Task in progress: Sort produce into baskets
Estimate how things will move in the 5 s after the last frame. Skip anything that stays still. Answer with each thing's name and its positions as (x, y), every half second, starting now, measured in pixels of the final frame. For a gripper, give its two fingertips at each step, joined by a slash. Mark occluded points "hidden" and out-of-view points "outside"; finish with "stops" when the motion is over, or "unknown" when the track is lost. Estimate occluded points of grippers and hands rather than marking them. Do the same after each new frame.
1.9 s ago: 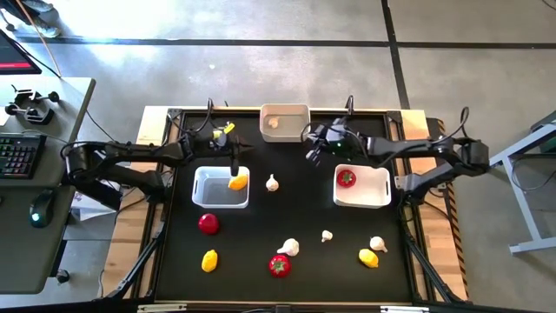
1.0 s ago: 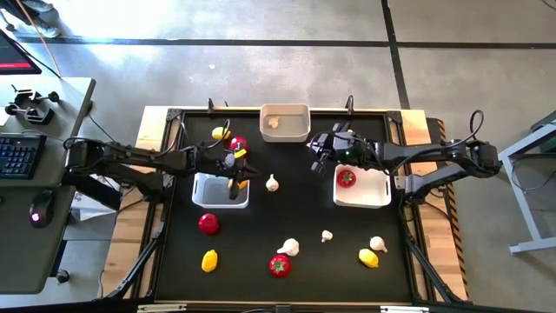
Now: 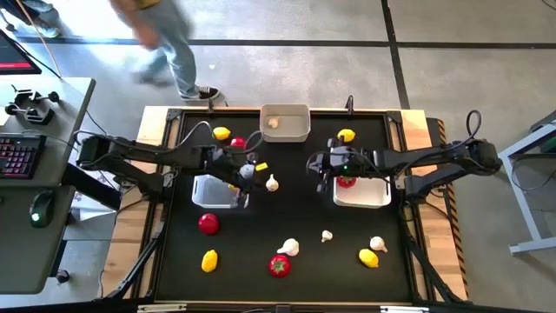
large white garlic bulb: (289, 248) (289, 248) (289, 248) (289, 248) (289, 248) (289, 248) (289, 248) (289, 246) (289, 232) (290, 200) (290, 160)
left gripper: (264, 191)/(265, 189) (266, 204)/(267, 202) (267, 210)/(269, 208) (269, 210)/(271, 208) (269, 209)/(271, 206) (269, 209)/(271, 206) (269, 209)/(271, 206) (270, 206)/(271, 203) (271, 200)/(272, 197) (270, 192)/(271, 190) (266, 180)/(267, 178)
right gripper: (307, 168)/(307, 165) (308, 179)/(308, 176) (304, 201)/(303, 197) (298, 223)/(296, 218) (293, 239)/(288, 231) (291, 248)/(285, 236) (291, 255)/(284, 240) (293, 252)/(286, 239) (292, 239)/(286, 225) (290, 207)/(288, 193) (289, 167)/(290, 154)

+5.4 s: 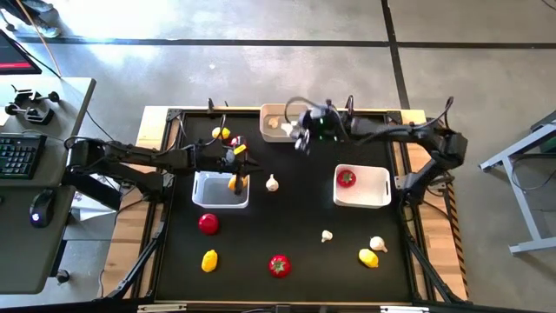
left gripper: (263, 170)/(263, 168) (261, 154)/(261, 152) (260, 150)/(260, 149) (260, 151)/(260, 149) (260, 152)/(260, 150) (261, 152)/(261, 150) (261, 152)/(261, 150) (264, 156)/(264, 154) (264, 167)/(264, 164) (258, 189)/(259, 186) (256, 193)/(257, 190)
right gripper: (288, 135)/(292, 123) (284, 125)/(288, 114) (284, 126)/(289, 114) (283, 128)/(290, 114) (283, 135)/(291, 118) (284, 148)/(292, 131) (286, 160)/(293, 143) (289, 220)/(289, 211) (291, 233)/(290, 218) (311, 234)/(307, 220) (345, 249)/(340, 232)

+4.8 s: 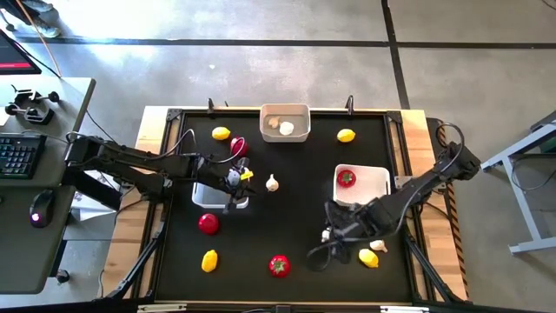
yellow lemon: (368, 258) (368, 258) (368, 258) (368, 258) hidden hidden (300, 194) (287, 185) (285, 184) (281, 186) (264, 190)
left gripper: (256, 193)/(257, 190) (256, 193)/(257, 190) (256, 193)/(257, 190) (257, 194)/(258, 191) (262, 192)/(262, 189) (265, 190)/(265, 188) (268, 188)/(268, 185) (271, 191)/(271, 179) (279, 193)/(277, 178) (282, 194)/(280, 178) (266, 197)/(265, 182)
right gripper: (335, 243)/(330, 228) (359, 256)/(354, 238) (366, 264)/(362, 245) (368, 266)/(369, 250) (350, 245)/(348, 231) (326, 223)/(323, 209) (298, 201)/(299, 187) (286, 192)/(288, 178) (284, 191)/(285, 177) (283, 191)/(285, 177) (283, 186)/(287, 171)

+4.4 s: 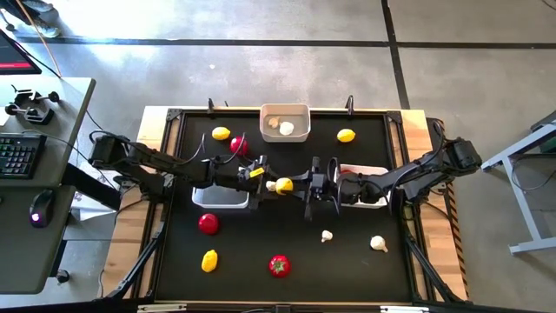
yellow lemon: (284, 185) (267, 189) (251, 193) (238, 193) (230, 187) (222, 182) stops
left gripper: (286, 193)/(283, 177) (269, 197)/(268, 181) (252, 200)/(253, 185) (239, 200)/(241, 186) (231, 194)/(234, 181) (223, 188)/(226, 176) (222, 188)/(226, 175) (226, 193)/(230, 171) (218, 215)/(226, 196) (209, 235)/(220, 218) (204, 237)/(218, 220)
right gripper: (283, 192)/(285, 178) (283, 187)/(287, 172) (283, 182)/(289, 166) (283, 179)/(290, 161) (283, 177)/(291, 160) (283, 176)/(291, 159) (283, 176)/(291, 159) (285, 178)/(291, 163) (289, 183)/(292, 175) stops

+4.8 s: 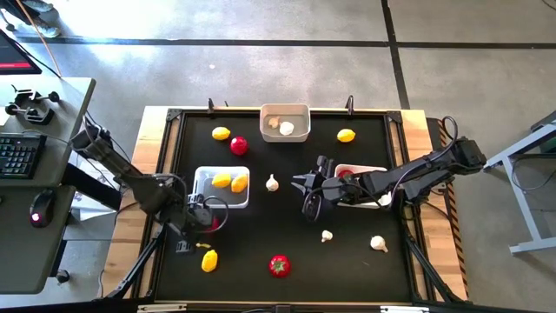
dark red apple: (208, 223) hidden hidden hidden hidden (245, 219) (267, 193) (275, 176) (279, 172) (280, 171) (302, 166)
left gripper: (204, 238)/(218, 221) (204, 236)/(218, 220) (204, 234)/(218, 218) (206, 233)/(220, 218) (220, 237)/(232, 220) (243, 228)/(252, 210) (267, 202)/(272, 185) (275, 184)/(279, 168) (278, 180)/(282, 164) (276, 182)/(282, 161) (275, 174)/(279, 156)
right gripper: (290, 183)/(293, 177) (290, 183)/(293, 177) (291, 183)/(293, 177) (291, 183)/(293, 177) (291, 183)/(293, 177) (290, 184)/(292, 175) (284, 186)/(288, 168) (280, 185)/(285, 161) (273, 182)/(278, 158) (274, 180)/(278, 159) (297, 175)/(301, 156)

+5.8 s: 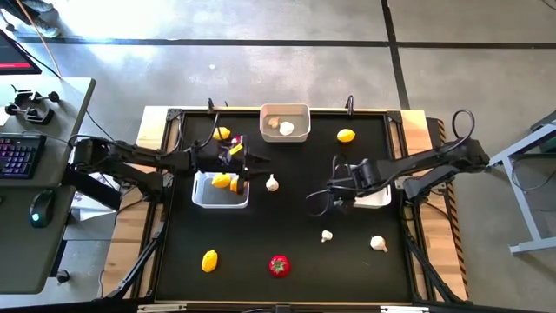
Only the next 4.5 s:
left gripper: (272, 171)/(271, 159) (272, 172)/(271, 162) (271, 172)/(270, 164) (271, 172)/(270, 166) (271, 172)/(270, 166) (271, 172)/(270, 166) (271, 172)/(270, 167) (266, 174)/(266, 170) (255, 180)/(256, 176) (242, 168)/(243, 164)
right gripper: (344, 183)/(347, 165) (349, 185)/(352, 167) (355, 187)/(357, 170) (359, 189)/(362, 171) (363, 189)/(365, 171) (363, 190)/(366, 170) (356, 186)/(360, 165) (334, 181)/(338, 163) (312, 178)/(316, 164) (295, 177)/(300, 166)

